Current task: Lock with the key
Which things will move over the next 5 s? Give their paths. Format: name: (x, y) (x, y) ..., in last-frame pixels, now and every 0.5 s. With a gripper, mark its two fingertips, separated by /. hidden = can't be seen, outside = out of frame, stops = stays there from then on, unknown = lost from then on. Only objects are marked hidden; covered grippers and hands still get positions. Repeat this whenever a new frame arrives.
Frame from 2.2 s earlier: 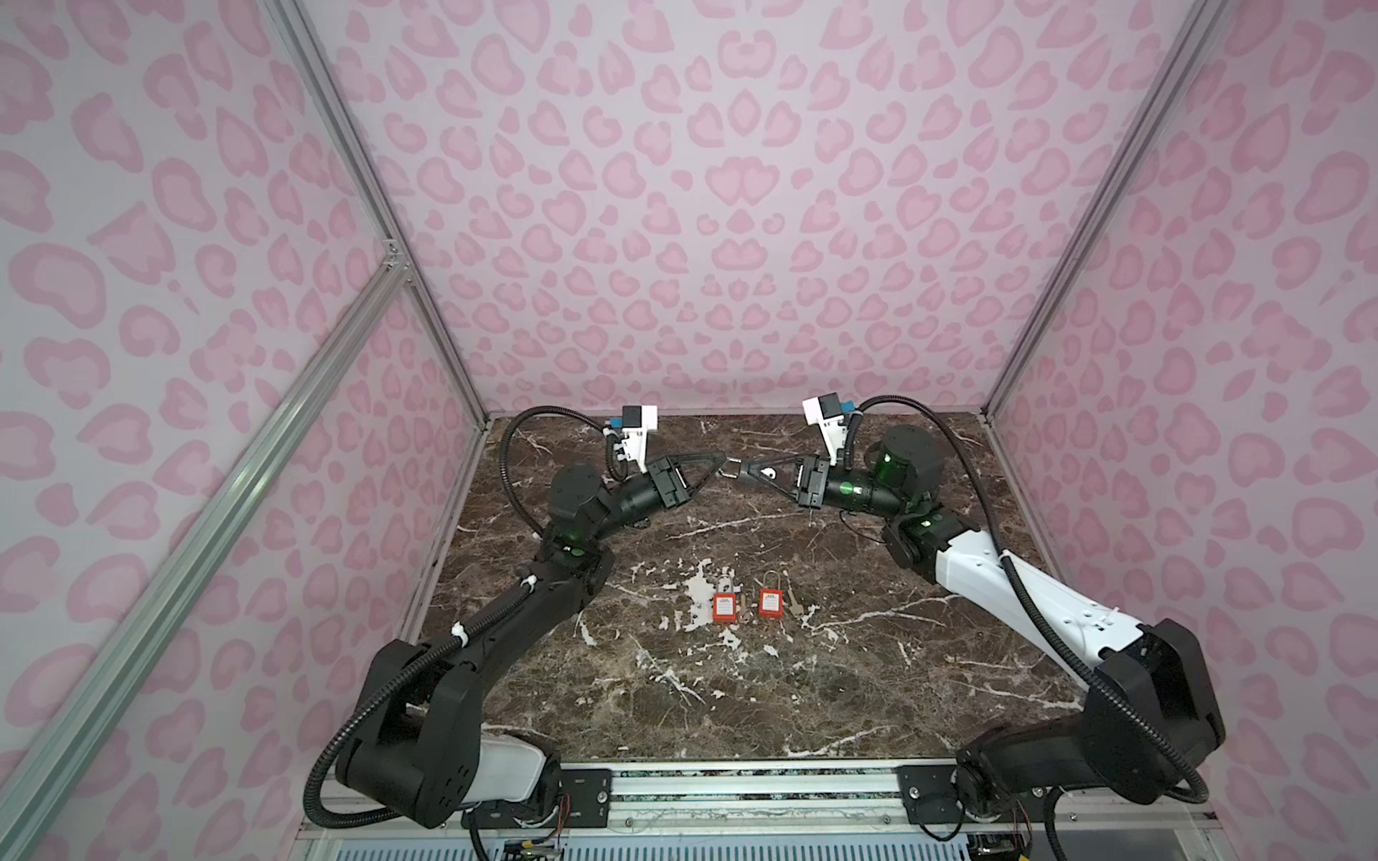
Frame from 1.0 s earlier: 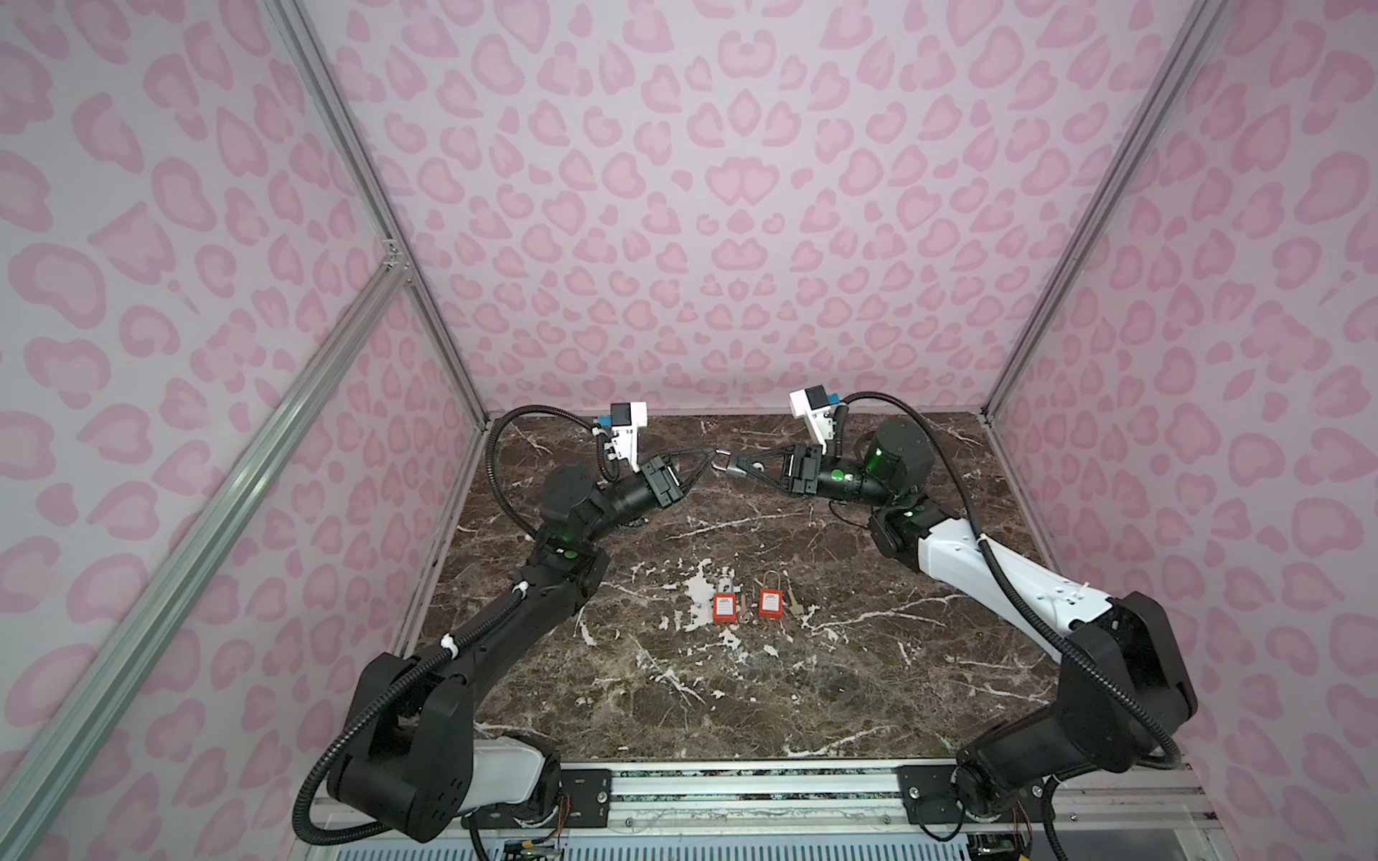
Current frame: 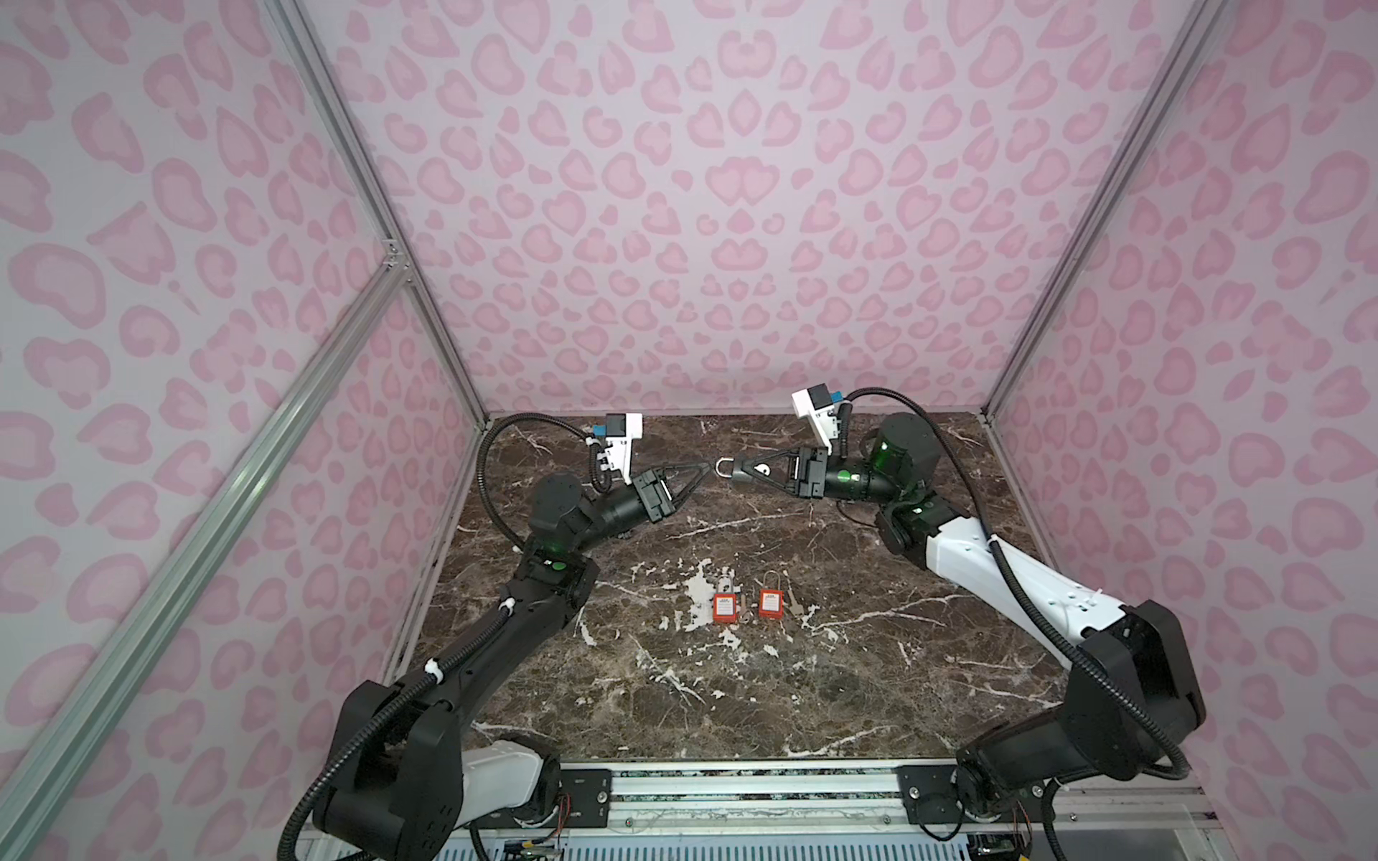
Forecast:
small dark padlock: (736, 467) (730, 474) (726, 478) (726, 479) (726, 480) (726, 479) (726, 478) (761, 526) (797, 574) (819, 605) (820, 609)
small silver key: (760, 469) (754, 476) (747, 478) (748, 479) (749, 480) (757, 480) (764, 480) (808, 483) (852, 487) (882, 490) (890, 494)
robot's left gripper: (707, 466)/(709, 466) (710, 471)/(713, 470) (718, 475)/(718, 475) (717, 475)/(717, 475) (717, 474)/(717, 473) (717, 475)/(718, 475) (714, 471)/(715, 471) (739, 516)/(740, 516) (799, 580)/(800, 580) (828, 601)/(829, 602) (828, 608)/(829, 609)
robot's right gripper: (744, 464)/(744, 464) (737, 472)/(738, 472) (731, 476)/(732, 476) (746, 478)/(748, 478) (748, 478)/(748, 478) (759, 479)/(759, 479) (770, 477)/(771, 477) (792, 471)/(792, 471) (849, 482)/(850, 482) (888, 491)/(888, 492) (894, 493)/(894, 493)

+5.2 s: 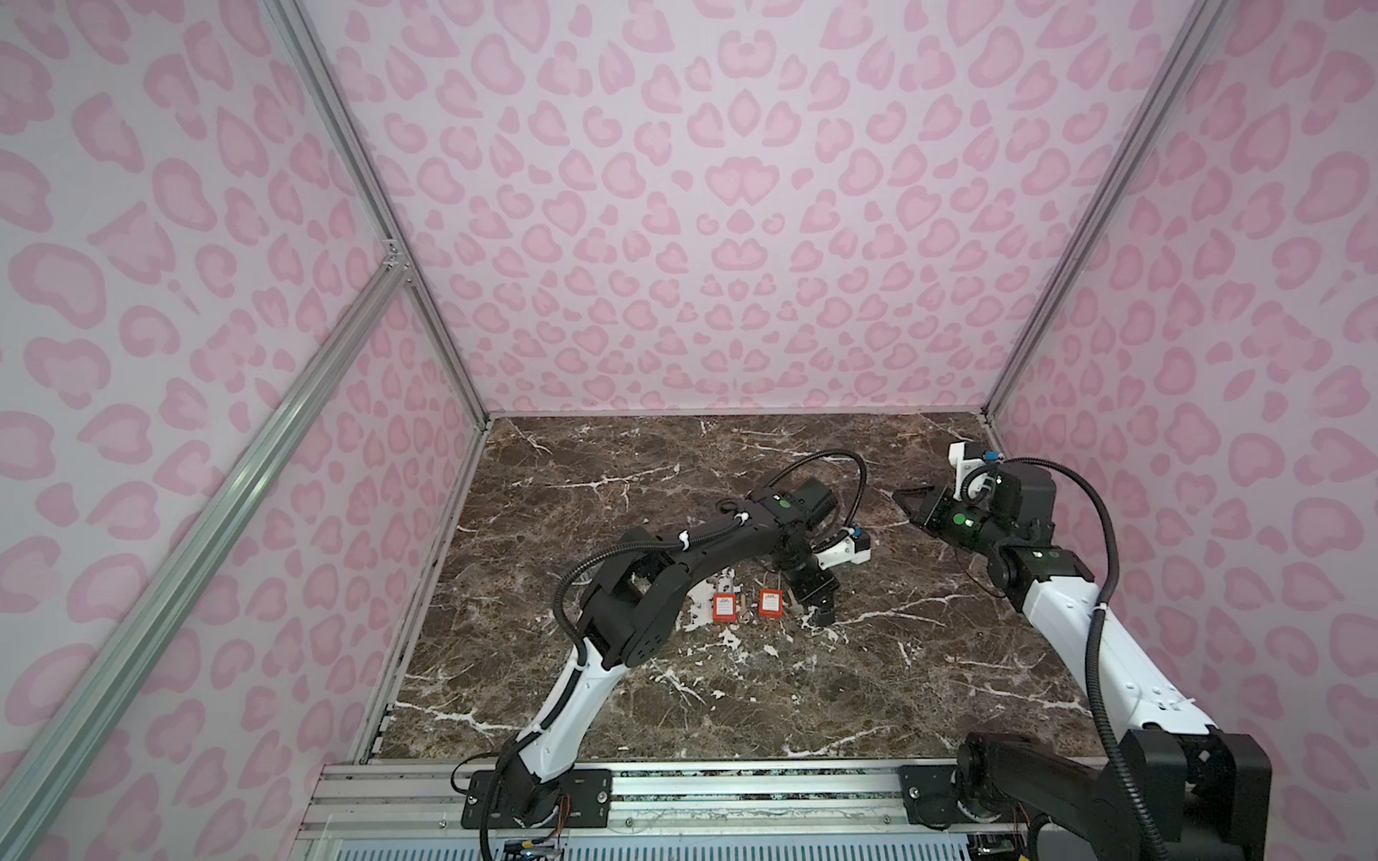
small silver key: (893, 495) (891, 493) (891, 493) (894, 508) (889, 539) (856, 589) (859, 597) (851, 601) (844, 598) stops
robot's left gripper: (830, 606)/(831, 607) (825, 600)/(827, 603) (820, 592)/(826, 601) (821, 580)/(828, 590) (807, 533)/(816, 543) (789, 540)/(799, 550) stops
robot's right gripper: (894, 494)/(895, 494) (892, 490)/(893, 491) (892, 490)/(892, 490) (896, 497)/(896, 498) (893, 545)/(894, 546) (856, 591)/(857, 592) (860, 600)/(861, 601) (850, 603)/(850, 604) (845, 600)/(847, 603) (843, 596)/(853, 608) (838, 572)/(850, 584)

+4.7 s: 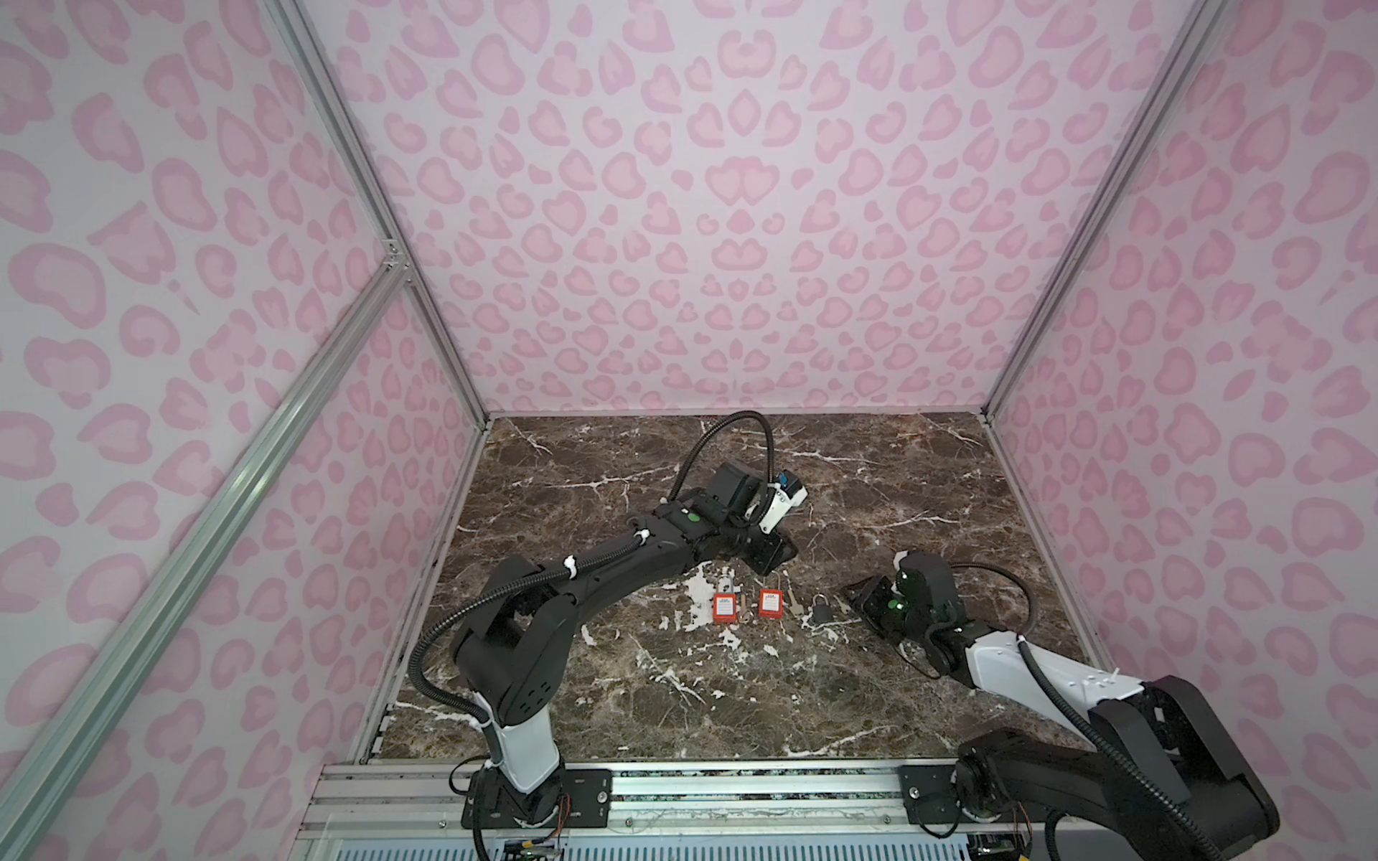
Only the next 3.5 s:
robot's left gripper: (786, 544)/(796, 553) (785, 544)/(796, 553) (785, 545)/(796, 554) (785, 545)/(795, 553) (706, 509)/(729, 517) (572, 504)/(622, 495) (507, 540)/(560, 525) (524, 548)/(575, 540)
robot's right gripper: (842, 590)/(852, 603) (835, 575)/(848, 588) (830, 585)/(844, 599) (832, 593)/(846, 608) (854, 551)/(873, 573) (881, 528)/(912, 564) (917, 528)/(966, 549) (928, 538)/(984, 552)

